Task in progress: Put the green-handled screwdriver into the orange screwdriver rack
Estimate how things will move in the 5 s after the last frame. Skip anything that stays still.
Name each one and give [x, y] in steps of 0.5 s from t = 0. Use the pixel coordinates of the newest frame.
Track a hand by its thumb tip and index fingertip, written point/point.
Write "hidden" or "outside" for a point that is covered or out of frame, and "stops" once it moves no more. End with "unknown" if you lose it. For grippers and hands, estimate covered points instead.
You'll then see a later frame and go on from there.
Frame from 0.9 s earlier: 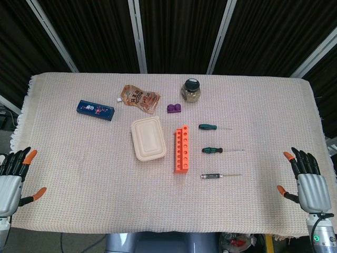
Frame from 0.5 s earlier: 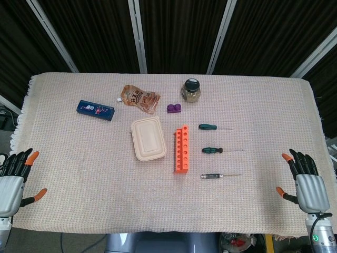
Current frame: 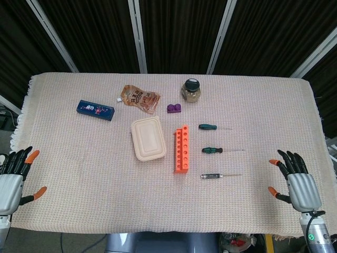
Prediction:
green-handled screwdriver: [216, 150] [216, 150] [216, 150] [216, 150] [216, 150] [216, 150] [216, 151] [217, 149] [213, 145] [208, 143] [203, 146]
left robot hand: [46, 188]/[38, 151] [49, 181]/[44, 146] [51, 178]/[48, 142] [53, 175]/[50, 140] [53, 174]/[50, 139] [52, 175]/[49, 139] [52, 175]/[48, 139] [51, 176]/[46, 140] [52, 177]/[48, 141] [53, 177]/[50, 142] [54, 178]/[52, 143]
right robot hand: [269, 188]/[270, 161] [243, 178]/[239, 154] [216, 162]/[211, 145] [207, 156]/[202, 141] [207, 155]/[204, 143] [208, 156]/[205, 146] [209, 155]/[206, 147] [210, 152]/[208, 145] [209, 148]/[208, 140] [208, 146]/[206, 137] [204, 148]/[202, 139]

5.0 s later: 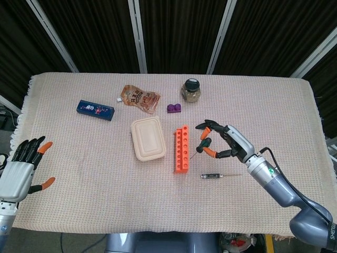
green-handled screwdriver: [203, 146] [193, 147] [191, 147] [193, 146] [193, 147] [191, 150] [188, 154] [186, 156] stops
right robot hand: [204, 148]/[202, 139] [193, 149]/[190, 140] [191, 149]/[188, 140] [193, 148]/[190, 139] [193, 150]/[191, 141] [191, 153]/[189, 144] [188, 157]/[186, 149] [186, 160]/[183, 151] [184, 159]/[179, 148] [189, 155]/[182, 142] [214, 145]/[209, 129]

